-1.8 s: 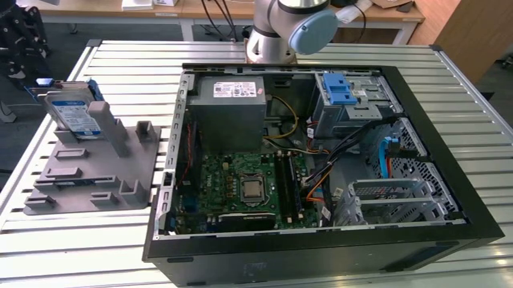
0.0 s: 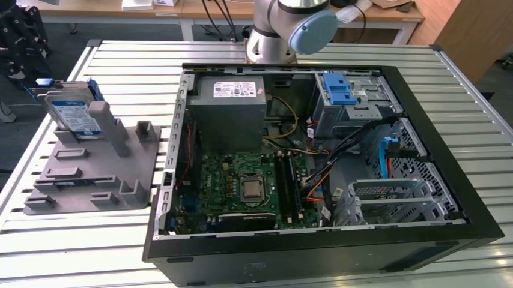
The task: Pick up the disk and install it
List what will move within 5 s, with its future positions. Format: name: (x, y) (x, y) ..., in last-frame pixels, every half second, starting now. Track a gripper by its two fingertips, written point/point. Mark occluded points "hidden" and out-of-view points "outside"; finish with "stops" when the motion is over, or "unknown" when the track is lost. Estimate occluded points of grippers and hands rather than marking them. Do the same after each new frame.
black robot gripper: (34, 92)/(47, 74) (35, 93)/(48, 75) (36, 94)/(48, 76) (37, 95)/(48, 77) (38, 96)/(49, 78) (39, 96)/(50, 79) (40, 97)/(50, 80) (41, 97)/(51, 80) (43, 98)/(52, 81) stops

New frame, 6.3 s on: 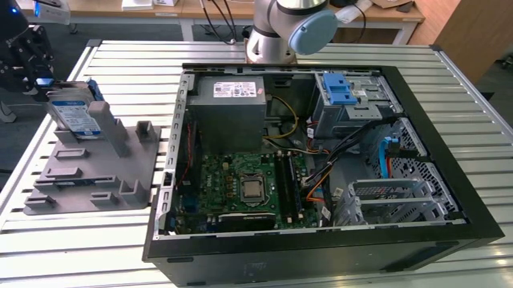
black robot gripper: (46, 100)/(54, 84) (46, 100)/(54, 84) (47, 101)/(54, 85) (48, 102)/(54, 86) (48, 103)/(55, 87) (49, 103)/(55, 90) stops

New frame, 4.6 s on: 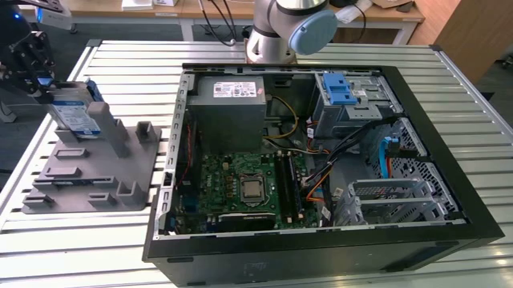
hard disk in blue caddy: (71, 110) (70, 107) (69, 105) (68, 104) (67, 102) (66, 101) (65, 99) (63, 98) stops
black robot gripper: (50, 102)/(52, 94) (48, 99)/(51, 91) (47, 97)/(49, 89) (46, 95)/(48, 87) (44, 94)/(47, 86) (43, 92)/(46, 84) (42, 91)/(44, 83) (40, 89)/(43, 81) stops

